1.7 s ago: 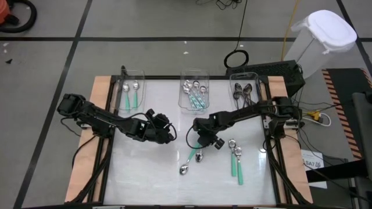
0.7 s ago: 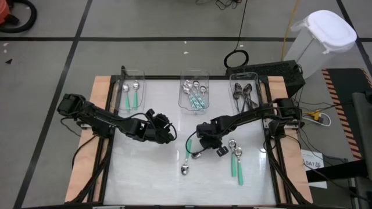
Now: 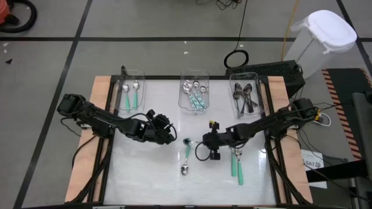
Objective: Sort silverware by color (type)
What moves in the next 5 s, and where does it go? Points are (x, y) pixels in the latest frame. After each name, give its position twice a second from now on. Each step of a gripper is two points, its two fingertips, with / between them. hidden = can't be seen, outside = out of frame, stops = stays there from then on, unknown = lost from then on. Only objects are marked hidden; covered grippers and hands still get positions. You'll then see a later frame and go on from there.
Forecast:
green-handled spoon: (199, 143) (197, 135) (195, 129) (192, 127) (194, 124) (193, 124) (193, 127) (192, 130) (189, 130) (173, 120) (160, 99)
robot's left gripper: (169, 119)/(173, 124) (171, 119)/(175, 124) (178, 123)/(181, 129) (183, 128)/(185, 134) (187, 123)/(193, 134) (200, 124)/(205, 135) (197, 123)/(201, 128) (197, 122)/(200, 125) (196, 123)/(197, 125) (180, 118)/(181, 119) (160, 103)/(161, 104)
robot's right gripper: (203, 144)/(203, 142) (200, 132)/(201, 130) (194, 131)/(195, 129) (192, 128)/(193, 126) (194, 126)/(194, 123) (193, 124)/(194, 122) (194, 123)/(195, 120) (194, 124)/(195, 121) (193, 127)/(195, 121) (204, 131)/(206, 123) (210, 136)/(212, 129)

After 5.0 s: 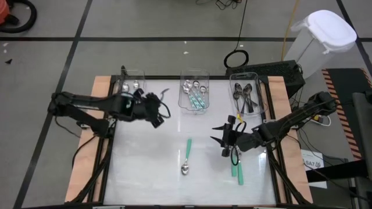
green-handled spoon: (160, 99) (147, 87) hidden hidden hidden hidden hidden (133, 95) stops
robot's left gripper: (160, 103)/(161, 104) (146, 93)/(147, 95) (137, 90)/(138, 91) (129, 98)/(130, 99) (129, 97)/(131, 98) (129, 98)/(131, 98) (128, 98)/(131, 98) (129, 97)/(133, 98) (144, 93)/(148, 95) (159, 111)/(162, 115) (180, 139)/(179, 144)
robot's right gripper: (210, 136)/(212, 129) (212, 136)/(214, 129) (213, 137)/(214, 130) (214, 138)/(215, 131) (214, 138)/(215, 131) (214, 138)/(215, 131) (214, 138)/(215, 131) (214, 138)/(215, 131) (214, 138)/(215, 131) (216, 141)/(216, 134) (217, 141)/(217, 134)

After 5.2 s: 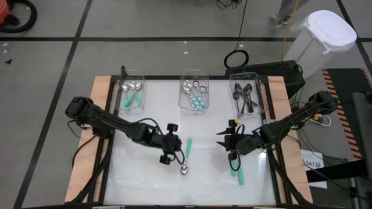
green-handled spoon: (187, 157) (187, 157) (187, 157) (187, 157) (187, 157) (187, 157) (188, 156) (192, 152) (193, 138) (184, 113) (170, 91)
robot's left gripper: (182, 143)/(181, 148) (186, 148)/(183, 151) (190, 148)/(186, 150) (189, 151)/(185, 151) (190, 150)/(186, 150) (190, 148)/(186, 148) (188, 148)/(185, 149) (189, 147)/(188, 148) (184, 137)/(183, 139) (181, 116)/(180, 118) (163, 89)/(163, 91)
robot's right gripper: (216, 141)/(217, 134) (216, 141)/(217, 134) (217, 141)/(217, 134) (220, 143)/(220, 136) (220, 144)/(220, 137) (220, 144)/(220, 137) (220, 144)/(220, 137) (220, 144)/(220, 137) (221, 144)/(221, 137) (225, 147)/(225, 140) (227, 152)/(226, 145)

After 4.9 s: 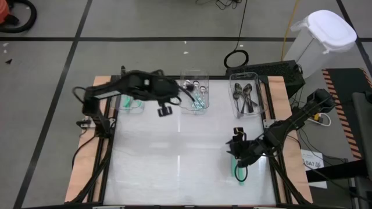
green-handled spoon: (176, 93) (144, 83) (133, 81) (133, 85) (133, 89) (136, 94) (137, 96) stops
robot's left gripper: (169, 93)/(170, 95) (141, 84)/(142, 86) (129, 85)/(131, 86) (130, 90)/(132, 90) (129, 94)/(131, 94) (129, 96)/(132, 97) (129, 96)/(133, 97) (141, 89)/(145, 91) (160, 109)/(164, 114) (168, 130)/(171, 135) (172, 144)/(175, 149)
robot's right gripper: (227, 151)/(226, 144) (226, 151)/(225, 144) (221, 152)/(220, 145) (221, 153)/(220, 146) (221, 153)/(220, 146) (221, 153)/(220, 146) (221, 153)/(220, 146) (221, 153)/(220, 146) (228, 152)/(229, 145) (245, 161)/(248, 156) (242, 167)/(247, 164)

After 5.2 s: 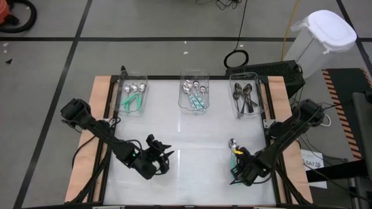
green-handled spoon: (239, 166) hidden (234, 159) (221, 155) (204, 156) (194, 147) (184, 138) (185, 140) (186, 142) (188, 151) (191, 147)
green-handled spoon: (233, 158) (233, 158) (226, 159) stops
robot's left gripper: (172, 146)/(174, 151) (172, 147)/(174, 153) (172, 147)/(174, 152) (174, 145)/(177, 151) (179, 154)/(180, 160) (180, 142)/(185, 153) (182, 135)/(188, 146) (184, 134)/(186, 137) (187, 138)/(188, 140) (190, 152)/(190, 154) (190, 151)/(190, 153)
robot's right gripper: (239, 168)/(244, 165) (242, 165)/(246, 162) (244, 155)/(245, 154) (220, 155)/(220, 153) (203, 161)/(203, 159) (189, 144)/(189, 142) (182, 138)/(183, 136) (182, 137)/(182, 135) (184, 142)/(186, 136) (189, 158)/(189, 150) (188, 149)/(188, 148)

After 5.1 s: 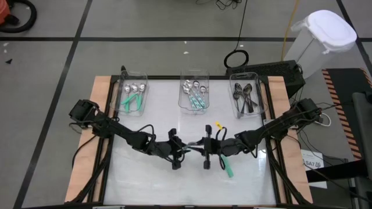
green-handled spoon: (191, 145) (196, 131) (196, 129) (197, 128) (197, 127) (197, 128) (196, 129) (195, 131) (196, 133) (193, 128) (179, 105)
robot's left gripper: (190, 148)/(191, 152) (184, 130)/(188, 138) (185, 126)/(190, 134) (193, 124)/(198, 130) (189, 124)/(193, 127) (188, 125)/(194, 129) (187, 122)/(194, 127) (188, 124)/(192, 127) (189, 126)/(191, 128) (184, 124)/(186, 127) (169, 105)/(171, 108)
robot's right gripper: (188, 146)/(188, 145) (194, 130)/(195, 129) (194, 129)/(194, 128) (194, 128)/(194, 128) (195, 128)/(195, 127) (194, 129)/(195, 128) (193, 131)/(194, 130) (193, 131)/(193, 130) (193, 133)/(195, 130) (208, 138)/(211, 131) (213, 142)/(216, 135)

